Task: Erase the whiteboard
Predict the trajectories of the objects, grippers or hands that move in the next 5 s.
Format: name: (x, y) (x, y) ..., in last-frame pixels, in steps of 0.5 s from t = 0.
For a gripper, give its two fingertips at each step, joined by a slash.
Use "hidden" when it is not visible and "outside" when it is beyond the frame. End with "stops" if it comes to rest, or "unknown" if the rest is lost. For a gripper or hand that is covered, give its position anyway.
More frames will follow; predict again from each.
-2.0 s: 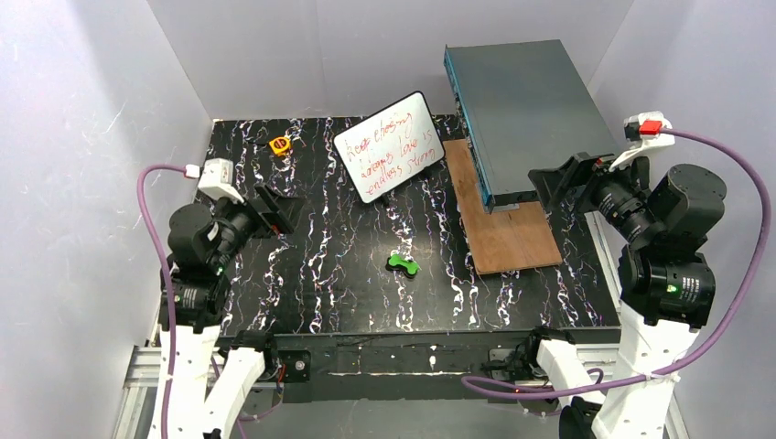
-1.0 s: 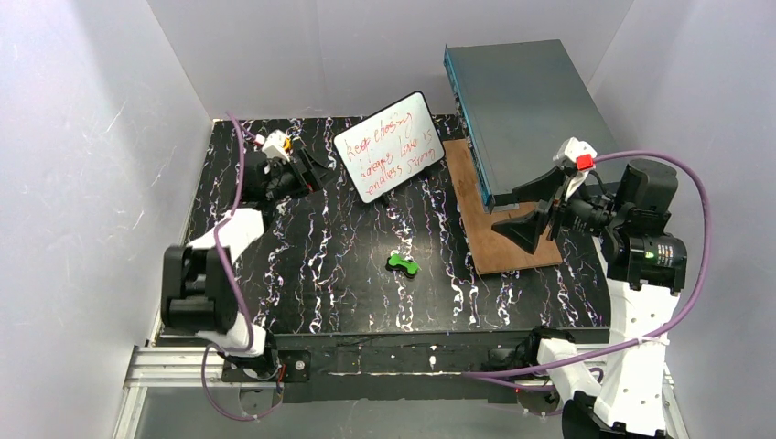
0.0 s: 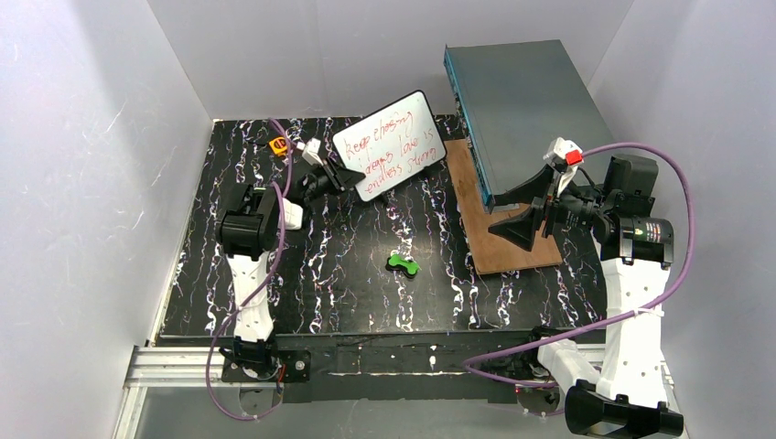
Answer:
whiteboard with red writing: (389, 146) (389, 141) (386, 105) (365, 114) (343, 161) (323, 195) (317, 208) (326, 212) (348, 225) (362, 237) (364, 243)
green bone-shaped eraser: (403, 264) (403, 264) (403, 264) (403, 264) (403, 264) hidden (401, 265) (398, 267) (380, 235) (339, 240) hidden
robot's left gripper: (363, 175)/(365, 174) (366, 166)/(367, 166) (360, 136)/(361, 136) (335, 155)/(336, 156) (317, 208)/(319, 209) (300, 233)/(302, 233) (301, 242)/(303, 242) (313, 245)/(315, 245) (332, 257)/(333, 256) (335, 264)/(336, 263) (335, 264)/(336, 264)
robot's right gripper: (489, 224)/(504, 195) (489, 226)/(505, 196) (482, 240)/(495, 209) (461, 262)/(462, 221) (422, 298)/(412, 259) (390, 284)/(398, 253) (403, 272)/(412, 256) (402, 272)/(402, 272) (371, 235)/(371, 235) (336, 233)/(336, 232) (335, 237)/(335, 237)

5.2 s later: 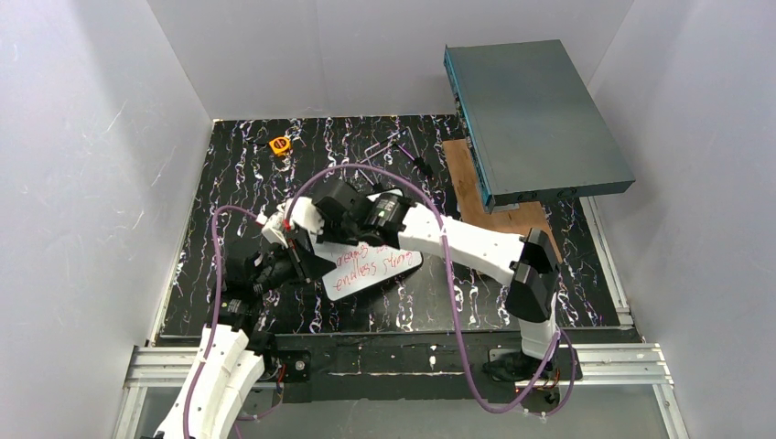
robot's right gripper: (341, 228)/(341, 227) (334, 246)/(334, 246) (343, 213)/(343, 213) (343, 225)/(343, 224) (347, 256)/(347, 255) (347, 220)/(347, 220) (349, 228)/(349, 227) (352, 243)/(352, 242) (356, 244)/(356, 244) (365, 225)/(365, 225) (336, 236)/(336, 235)

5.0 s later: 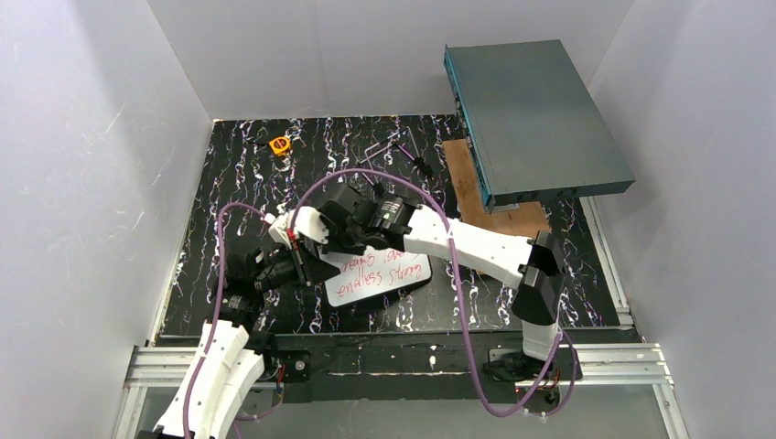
green bone-shaped eraser: hidden hidden (370, 224) (370, 233) (365, 231) (359, 247) (367, 246) (375, 245) (382, 240) (377, 221) (353, 244)
robot's right gripper: (344, 241)/(344, 241) (360, 227)/(360, 227) (360, 237)/(361, 237) (369, 251)/(369, 251) (380, 230)/(380, 230) (372, 234)/(372, 234) (376, 240)/(376, 240) (378, 250)/(378, 250) (387, 248)/(387, 248) (393, 233)/(393, 233) (375, 223)/(375, 223)

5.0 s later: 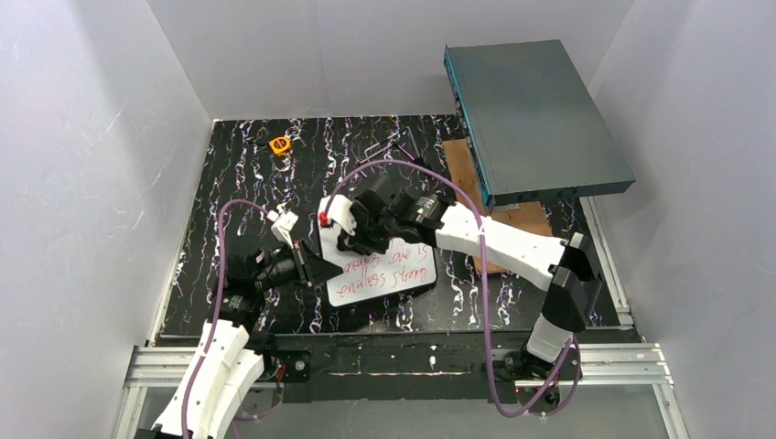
green bone-shaped eraser: (353, 244) (364, 252) (361, 253) (369, 250) (373, 245) (377, 240) (387, 227) (397, 216) (389, 240) (407, 242) (414, 219)
robot's right gripper: (363, 243)/(363, 243) (374, 252)/(374, 252) (381, 232)/(381, 232) (380, 222)/(380, 222) (384, 221)/(384, 221) (381, 232)/(381, 232) (388, 241)/(388, 241) (399, 247)/(399, 247) (411, 236)/(411, 235) (414, 211)/(414, 211) (404, 223)/(404, 223)

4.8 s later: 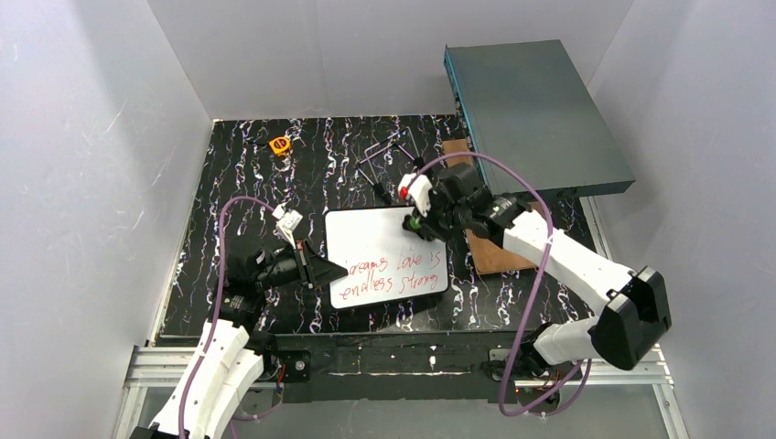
green bone-shaped eraser: (418, 226) (408, 208) (394, 233) (400, 255) (419, 230) (420, 213) (408, 227) (408, 237) (412, 245) (407, 247) hidden
robot's right gripper: (423, 229)/(423, 229) (412, 211)/(412, 211) (400, 238)/(400, 238) (416, 254)/(416, 254) (428, 222)/(428, 222) (425, 213)/(425, 212) (412, 235)/(412, 234) (425, 253)/(425, 253) (433, 233)/(433, 233) (431, 237)/(431, 236) (429, 230)/(429, 229)

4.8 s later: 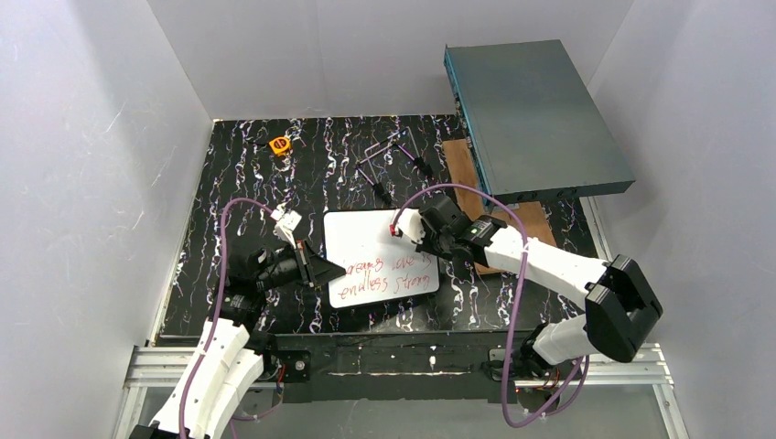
green bone-shaped eraser: hidden hidden hidden hidden hidden (411, 243) hidden hidden (354, 230) hidden (364, 219)
robot's right gripper: (439, 244)/(439, 244) (423, 240)/(423, 240) (431, 240)/(431, 240) (429, 226)/(429, 226) (413, 215)/(413, 215) (410, 243)/(410, 243) (430, 244)/(430, 244) (427, 226)/(427, 226) (363, 228)/(363, 227) (434, 247)/(434, 246) (371, 219)/(371, 218)

